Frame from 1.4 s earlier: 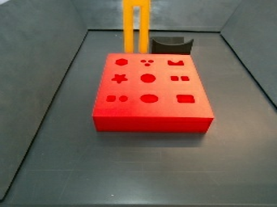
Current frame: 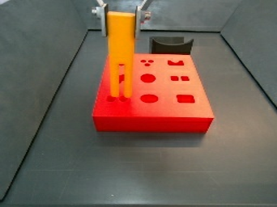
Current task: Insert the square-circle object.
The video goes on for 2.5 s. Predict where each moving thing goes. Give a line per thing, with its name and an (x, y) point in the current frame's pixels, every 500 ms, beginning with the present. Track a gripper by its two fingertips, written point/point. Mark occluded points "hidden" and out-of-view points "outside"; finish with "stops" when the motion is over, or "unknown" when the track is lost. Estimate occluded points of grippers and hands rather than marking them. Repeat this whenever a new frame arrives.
orange two-pronged peg: (121, 53) (118, 62) (117, 71) (118, 79) (117, 82) (117, 84)
robot gripper: (105, 36)/(137, 38) (102, 45)/(133, 47) (102, 55)/(131, 57) (104, 63)/(132, 65) (103, 67)/(131, 69) (102, 70)/(130, 72)

